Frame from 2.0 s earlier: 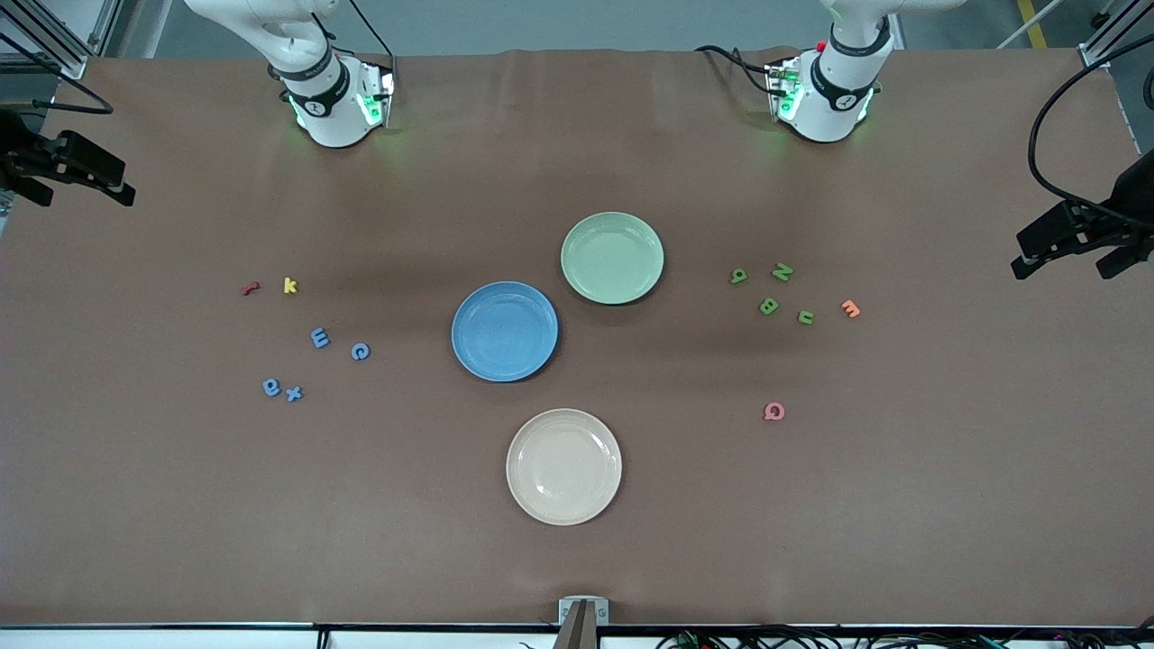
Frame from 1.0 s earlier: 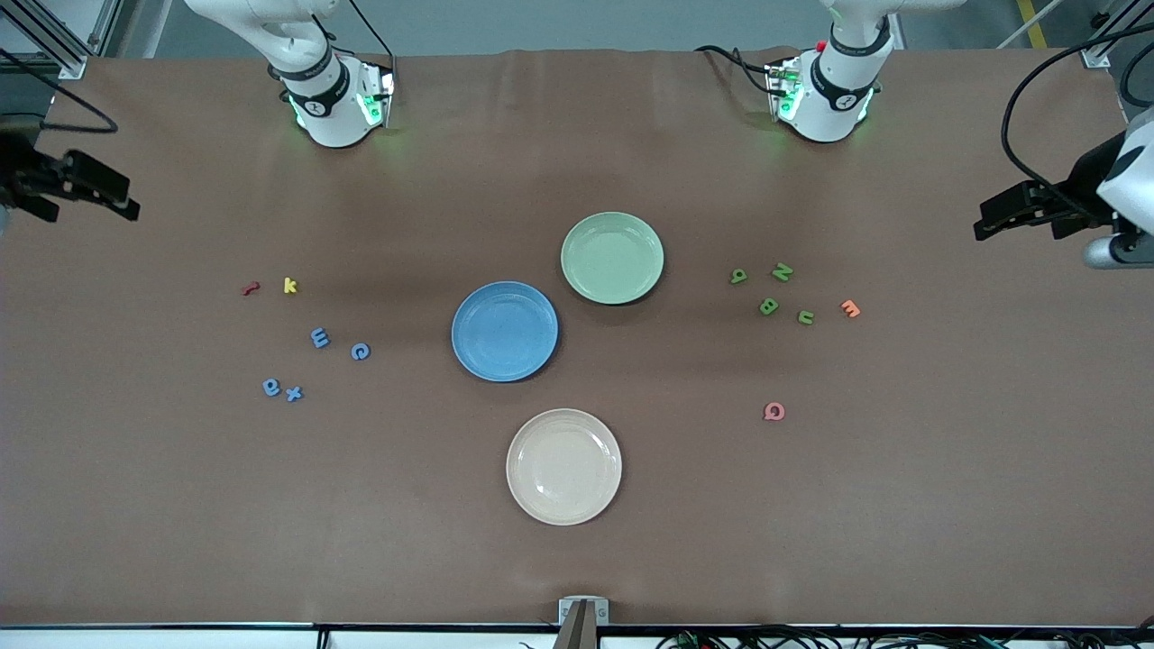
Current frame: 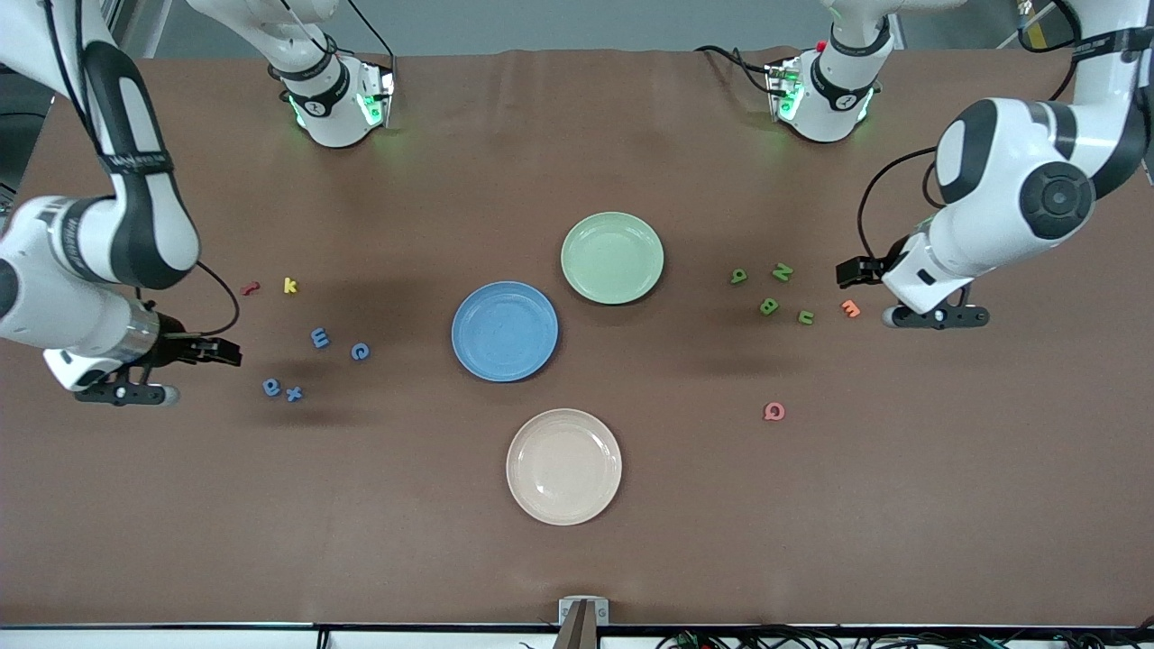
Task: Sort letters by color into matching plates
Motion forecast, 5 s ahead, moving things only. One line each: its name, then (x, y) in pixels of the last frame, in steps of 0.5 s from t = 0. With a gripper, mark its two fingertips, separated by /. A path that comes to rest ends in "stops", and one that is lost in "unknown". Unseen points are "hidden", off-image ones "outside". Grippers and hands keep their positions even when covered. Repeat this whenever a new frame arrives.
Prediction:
robot's left gripper: (842, 284)/(896, 284) (814, 293)/(863, 293) (796, 300)/(841, 300) (790, 311)/(828, 311) (790, 318)/(823, 319) (796, 322)/(814, 323) (799, 325)/(812, 326) (768, 294)/(782, 294) (687, 253)/(701, 252) (622, 231)/(635, 230) (613, 243)/(625, 241)
robot's right gripper: (200, 360)/(240, 361) (238, 377)/(275, 378) (249, 386)/(284, 388) (255, 386)/(288, 387) (257, 387)/(286, 388) (254, 388)/(281, 389) (250, 389)/(277, 391) (252, 391)/(274, 392) (252, 388)/(276, 389) (266, 389)/(296, 391) (265, 395)/(293, 397)

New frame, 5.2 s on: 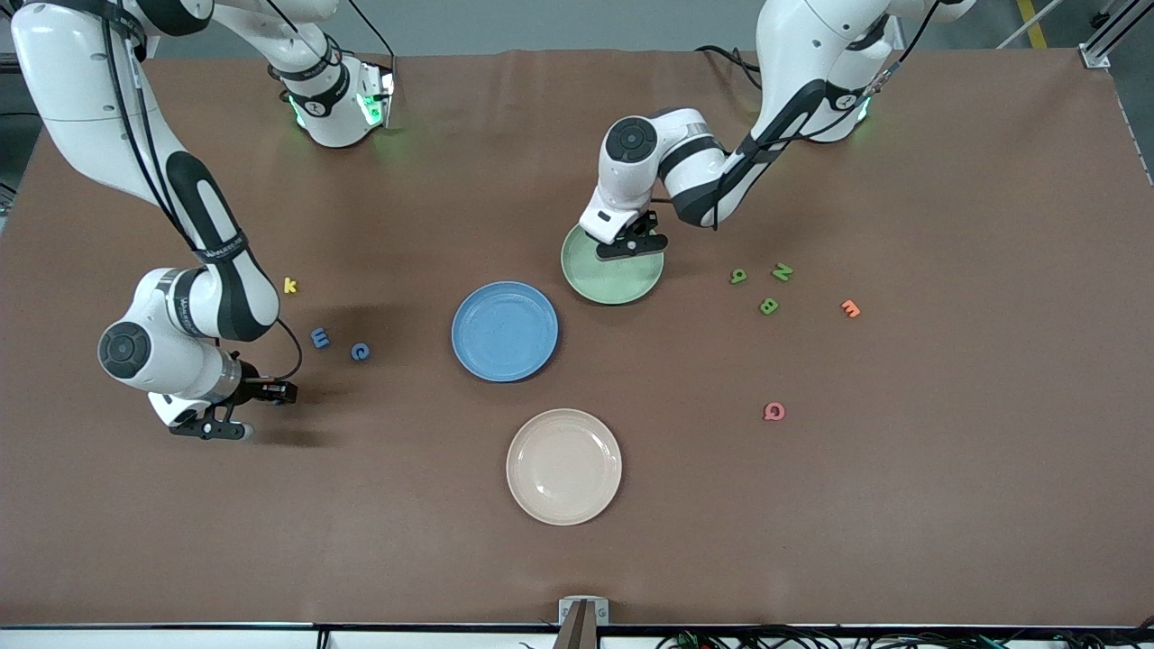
robot's left gripper: (611, 243)/(623, 241) (602, 235)/(615, 233) (589, 242)/(630, 235) (625, 279)/(671, 272) (678, 283)/(724, 277) (700, 272)/(745, 264) (713, 275)/(757, 267) (715, 273)/(756, 265) (719, 276)/(758, 269) (720, 280)/(753, 274) (727, 281)/(745, 278)
robot's right gripper: (265, 396)/(294, 398) (266, 396)/(294, 398) (266, 396)/(293, 398) (275, 398)/(291, 399) (285, 399)/(287, 399) (291, 397)/(313, 399) (262, 401)/(308, 399) (265, 406)/(309, 391) (261, 405)/(301, 387) (275, 399)/(292, 392) (312, 388)/(327, 385)

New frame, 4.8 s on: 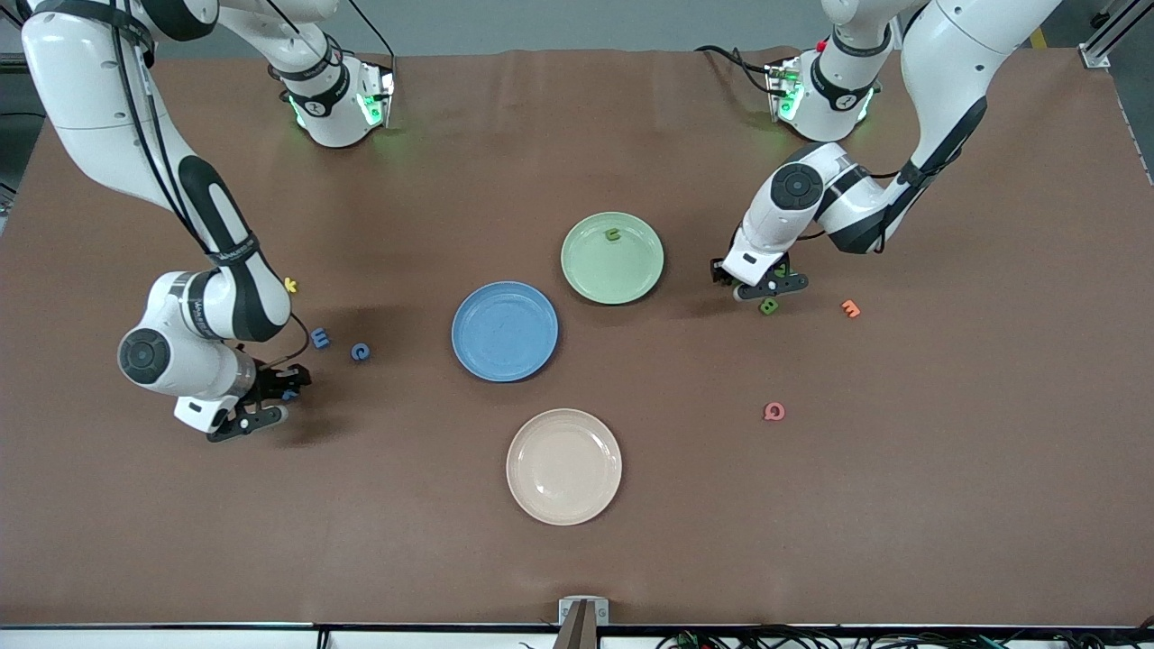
blue letter X: (288, 393) hidden hidden (536, 348) stops
blue letter G: (361, 352) hidden (361, 352) (361, 352) (361, 352) hidden hidden (361, 352) (361, 352) (358, 352) (392, 341)
robot's left gripper: (727, 281)/(745, 278) (728, 285)/(744, 282) (691, 278)/(705, 275) (630, 247)/(644, 244) (626, 242)/(640, 239) (620, 244)/(649, 237) (647, 267)/(691, 257) (697, 280)/(743, 272) (729, 294)/(775, 286) (746, 309)/(787, 293) (747, 318)/(784, 297)
robot's right gripper: (283, 394)/(299, 389) (392, 363)/(408, 364) (484, 320)/(502, 325) (426, 335)/(470, 348) (328, 365)/(373, 377) (327, 358)/(371, 366) (337, 351)/(381, 357) (342, 348)/(378, 352) (339, 349)/(373, 352) (347, 351)/(368, 353) (355, 347)/(371, 349)

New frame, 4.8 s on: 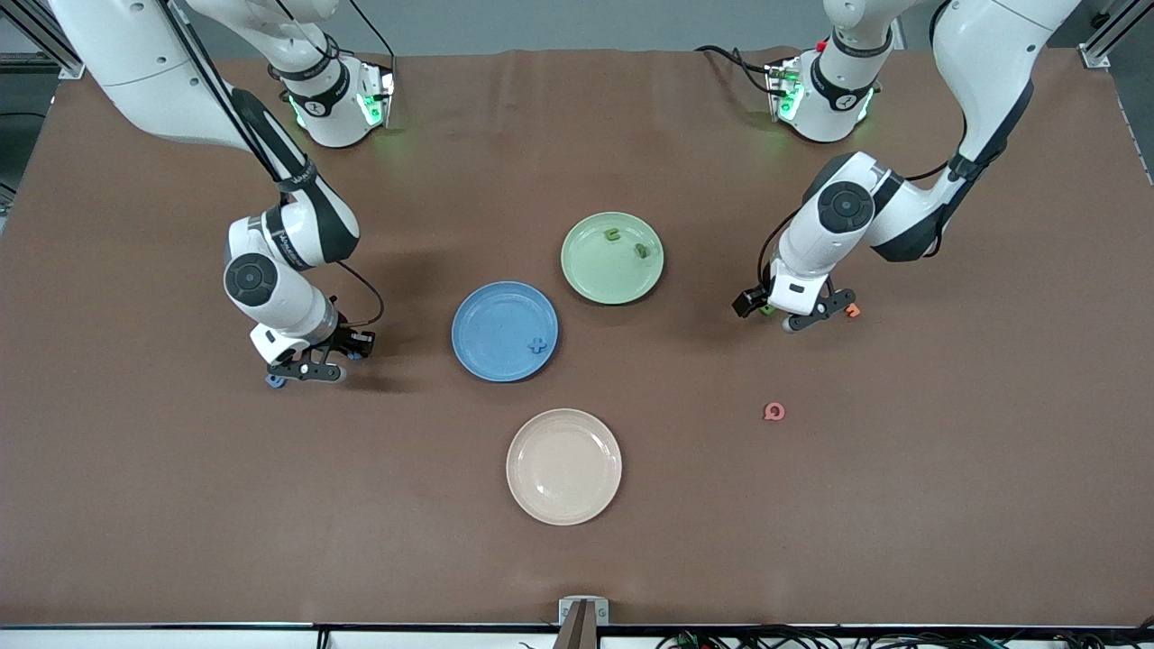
blue letter G: (355, 352) (429, 330) (474, 324) (487, 326) stops
blue letter E: hidden (319, 337) (319, 337) hidden hidden hidden (319, 337) (319, 337) (321, 339) (358, 339) (440, 333)
green letter B: (768, 306) hidden hidden hidden hidden hidden hidden hidden hidden (606, 279) (606, 279)
robot's left gripper: (744, 314)/(782, 294) (750, 319)/(785, 299) (754, 320)/(783, 303) (756, 320)/(779, 306) (759, 319)/(772, 311) (732, 314)/(746, 307) (661, 288)/(676, 280) (615, 281)/(629, 273) (600, 283)/(616, 275) (593, 294)/(631, 274) (634, 293)/(678, 281)
robot's right gripper: (349, 351)/(365, 352) (400, 336)/(416, 340) (476, 313)/(495, 320) (409, 322)/(453, 337) (308, 340)/(355, 344) (289, 340)/(334, 338) (302, 333)/(345, 327) (309, 338)/(348, 329) (319, 339)/(335, 335) (342, 337)/(356, 336) (441, 326)/(454, 328)

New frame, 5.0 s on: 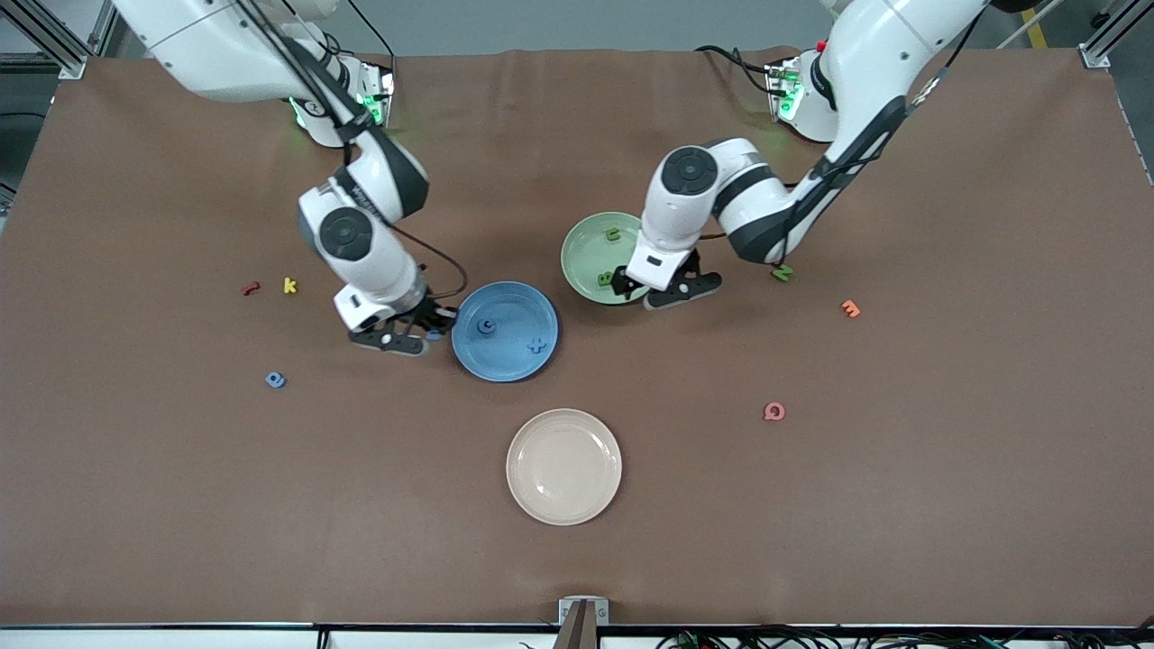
blue letter E: (433, 334) (519, 332) stops
blue letter C: (276, 380) (276, 380) (276, 380) (276, 380) (276, 380) (276, 380) hidden hidden hidden hidden (503, 326)
robot's left gripper: (628, 295)/(672, 281) (693, 281)/(740, 279) (728, 272)/(774, 278) (744, 268)/(788, 279) (764, 273)/(808, 285) (767, 268)/(809, 282) (766, 269)/(803, 281) (769, 271)/(796, 280) (768, 271)/(791, 279) (773, 274)/(789, 279) (776, 281)/(792, 285)
robot's right gripper: (433, 327)/(446, 329) (474, 313)/(501, 321) (377, 342)/(423, 350) (258, 373)/(306, 370) (248, 386)/(293, 379) (252, 386)/(289, 380) (263, 387)/(278, 385) (270, 381)/(285, 380) (377, 356)/(392, 360) (471, 321)/(490, 328) (453, 321)/(495, 338)

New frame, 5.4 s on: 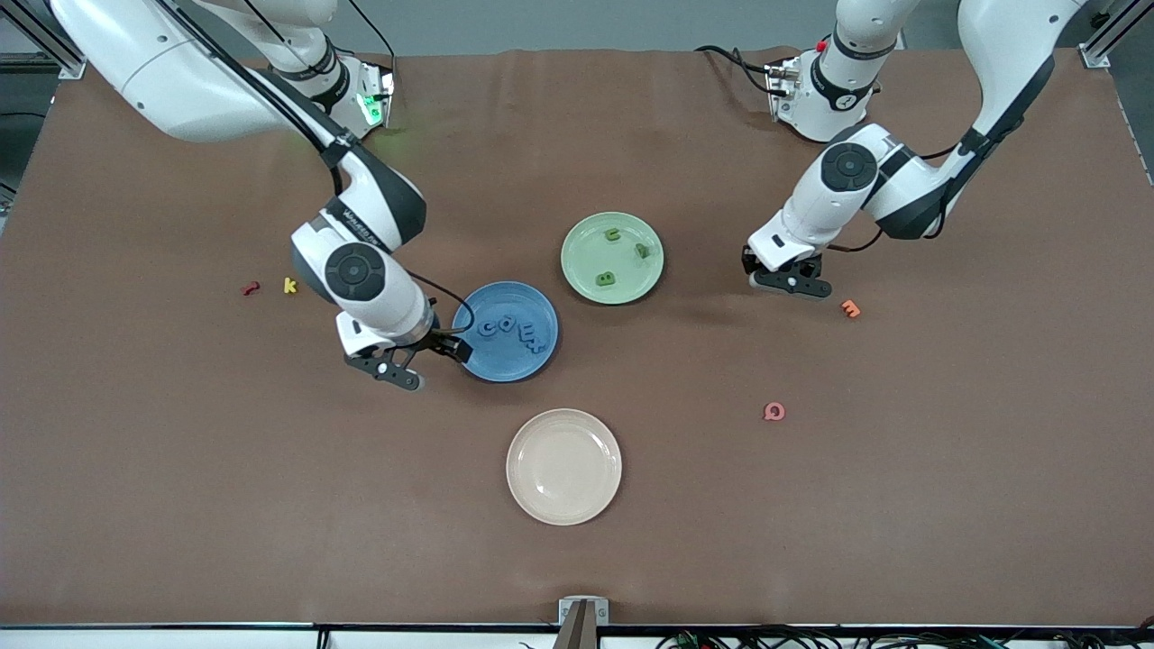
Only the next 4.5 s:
robot's left gripper: (757, 282)/(774, 286) (704, 258)/(723, 259) (647, 243)/(665, 242) (611, 244)/(628, 241) (588, 256)/(605, 253) (586, 262)/(602, 259) (574, 271)/(617, 263) (598, 302)/(644, 290) (644, 298)/(695, 292) (739, 319)/(792, 315)
robot's right gripper: (416, 339)/(460, 356) (352, 354)/(401, 368) (283, 341)/(338, 350) (200, 316)/(258, 321) (190, 300)/(249, 301) (158, 298)/(223, 297) (145, 306)/(208, 305) (118, 282)/(185, 284) (120, 249)/(186, 252) (113, 227)/(180, 231)

